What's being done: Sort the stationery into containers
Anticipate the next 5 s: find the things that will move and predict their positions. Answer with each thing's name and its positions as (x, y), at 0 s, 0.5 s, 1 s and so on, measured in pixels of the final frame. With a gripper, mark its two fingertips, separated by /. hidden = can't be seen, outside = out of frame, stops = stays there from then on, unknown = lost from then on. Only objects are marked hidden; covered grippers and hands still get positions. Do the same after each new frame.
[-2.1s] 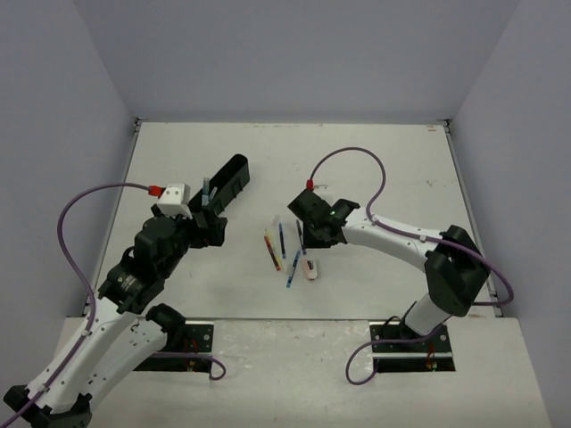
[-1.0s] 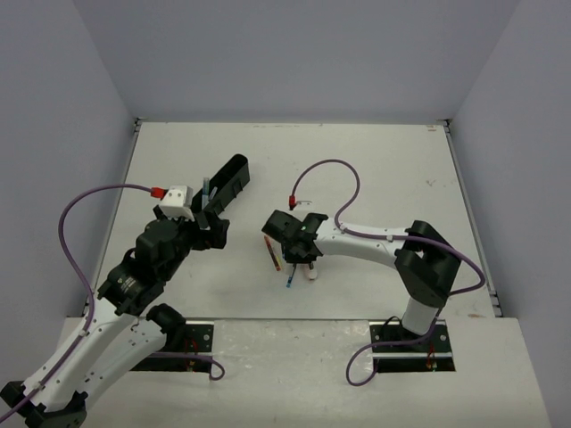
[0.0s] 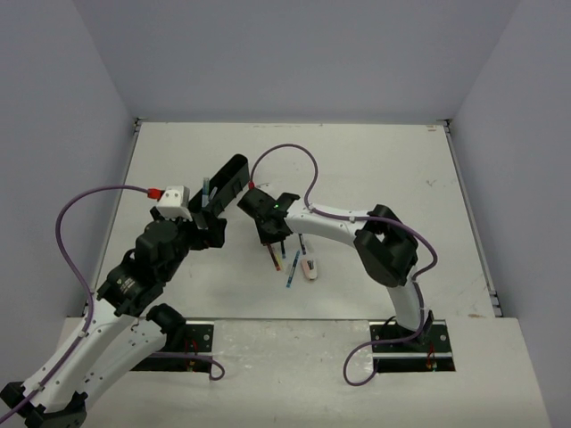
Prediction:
yellow highlighter: (274, 250) (279, 251) (291, 238) (304, 225) (337, 236) (341, 239) (341, 239) (322, 252) (304, 264) (285, 267) (275, 259)
clear highlighter cap: (289, 269) (292, 270) (292, 270) (292, 270) (292, 270) hidden hidden hidden hidden (267, 213) (265, 216)
robot's left gripper: (192, 218)/(225, 219) (192, 218)/(225, 220) (193, 218)/(226, 220) (201, 221)/(233, 224) (271, 257)/(283, 263) (286, 264)/(294, 269) (289, 267)/(294, 270) (295, 267)/(295, 267) (284, 244)/(284, 244) (269, 215)/(269, 215) (265, 217)/(265, 217)
robot's right gripper: (270, 241)/(274, 240) (276, 245)/(279, 244) (277, 247)/(278, 247) (285, 227)/(285, 226) (336, 231)/(337, 231) (342, 235)/(343, 235) (342, 235)/(343, 235) (340, 236)/(341, 236) (322, 247)/(322, 247) (275, 270)/(276, 269) (274, 257)/(274, 256)

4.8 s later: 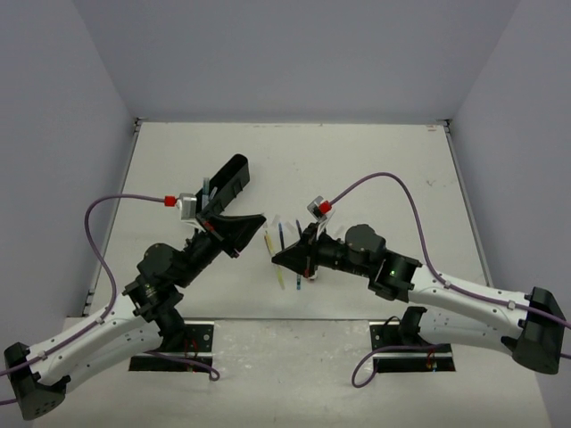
yellow highlighter: (274, 259) (277, 259) (279, 259) (279, 256) (278, 249) (271, 243) (271, 243) (271, 245) (270, 247) (272, 248) (276, 249)
robot's left gripper: (263, 216)/(263, 216) (268, 218)/(268, 218) (268, 217)/(268, 217) (269, 217)/(269, 217) (270, 217)/(270, 217) (265, 216)/(268, 218) (272, 222)/(272, 223) (273, 225)/(273, 226) (271, 219)/(276, 230) (272, 210)/(276, 215) (278, 220)/(278, 220)
robot's right gripper: (273, 257)/(274, 257) (275, 257)/(275, 256) (278, 256)/(278, 255) (279, 255)/(279, 255) (277, 246)/(277, 245) (270, 240)/(270, 240) (270, 241)/(270, 240) (260, 248)/(261, 245) (258, 249)/(259, 247) (262, 252)/(263, 250) (266, 256)/(267, 254)

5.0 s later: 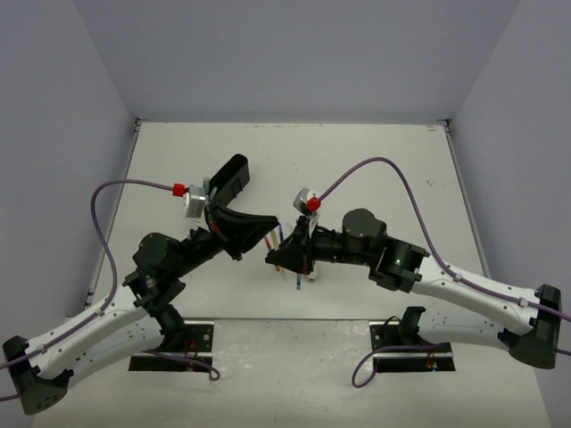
clear highlighter cap: hidden (265, 221) hidden hidden (277, 217) hidden hidden hidden hidden (272, 221) (269, 225)
robot's left gripper: (278, 221)/(278, 221) (272, 216)/(272, 216) (269, 217)/(269, 217) (276, 220)/(276, 220) (275, 223)/(282, 234) (275, 223)/(280, 231) (276, 220)/(278, 223) (282, 226)/(282, 226) (279, 221)/(279, 221) (278, 226)/(281, 230) (277, 223)/(281, 229)
robot's right gripper: (266, 256)/(267, 254) (269, 248)/(270, 246) (268, 244)/(270, 242) (270, 249)/(271, 247) (271, 240)/(271, 237) (268, 247)/(268, 245) (268, 255)/(268, 252) (270, 253)/(271, 251) (270, 248)/(271, 245) (268, 246)/(268, 243) (266, 253)/(266, 250)

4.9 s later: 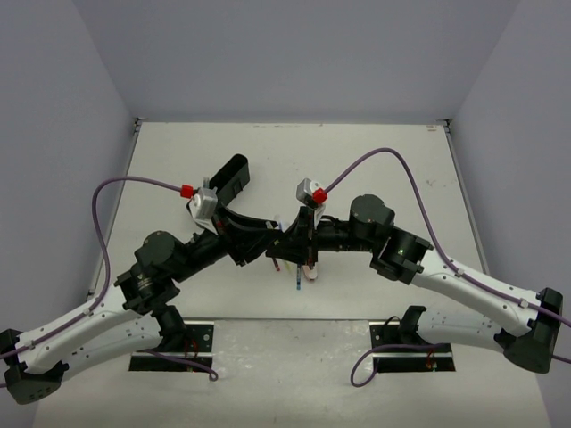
yellow highlighter: (281, 248) (279, 252) (279, 254) (282, 254) (285, 253) (286, 251) (264, 220) hidden hidden hidden hidden
robot's left gripper: (277, 222)/(281, 229) (279, 224)/(282, 229) (276, 218)/(285, 235) (277, 211)/(289, 235) (285, 225)/(287, 230) (289, 226)/(290, 228) (275, 198)/(277, 199) (194, 143)/(195, 143) (183, 146)/(185, 146) (187, 164)/(189, 164) (187, 174)/(202, 171)
robot's right gripper: (266, 252)/(266, 249) (266, 257)/(266, 255) (266, 257)/(266, 255) (268, 259)/(268, 256) (272, 258)/(273, 256) (273, 256)/(274, 253) (271, 251)/(281, 231) (295, 232)/(314, 218) (297, 230)/(318, 218) stops

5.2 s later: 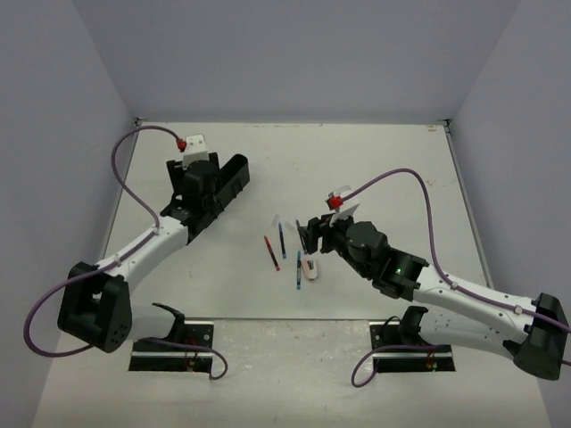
red pen: (272, 253) (272, 253) (272, 253) (272, 253) (272, 253) (272, 253) (272, 253) (272, 253) (272, 253) (272, 252) (299, 233)
robot's left gripper: (181, 173)/(206, 168) (149, 194)/(185, 188) (170, 217)/(204, 215) (169, 218)/(202, 214) (166, 218)/(200, 214) (168, 218)/(202, 215) (170, 218)/(203, 215) (169, 218)/(203, 215) (169, 218)/(202, 215) (168, 218)/(202, 215) (183, 217)/(215, 218)
robot's right gripper: (299, 227)/(321, 216) (299, 230)/(320, 220) (304, 225)/(328, 215) (305, 226)/(330, 216) (312, 222)/(337, 215) (311, 225)/(334, 220) (283, 241)/(303, 235) (268, 248)/(276, 245) (271, 255)/(275, 253) (268, 260)/(269, 260) (298, 216)/(300, 216)

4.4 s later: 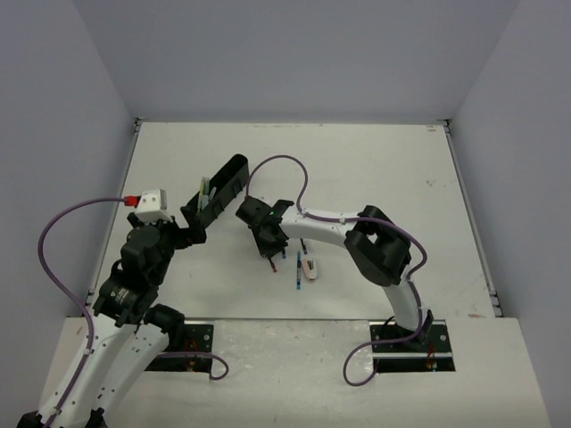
red pen: (269, 255) (296, 235) (322, 216) (337, 210) (346, 207) stops
robot's left gripper: (168, 218)/(202, 215) (176, 217)/(209, 216) (197, 217)/(228, 222) (201, 217)/(231, 221) (191, 211)/(223, 214) stops
robot's right gripper: (270, 256)/(271, 255) (280, 230)/(281, 230) (319, 218)/(321, 217) (343, 210)/(344, 209) stops

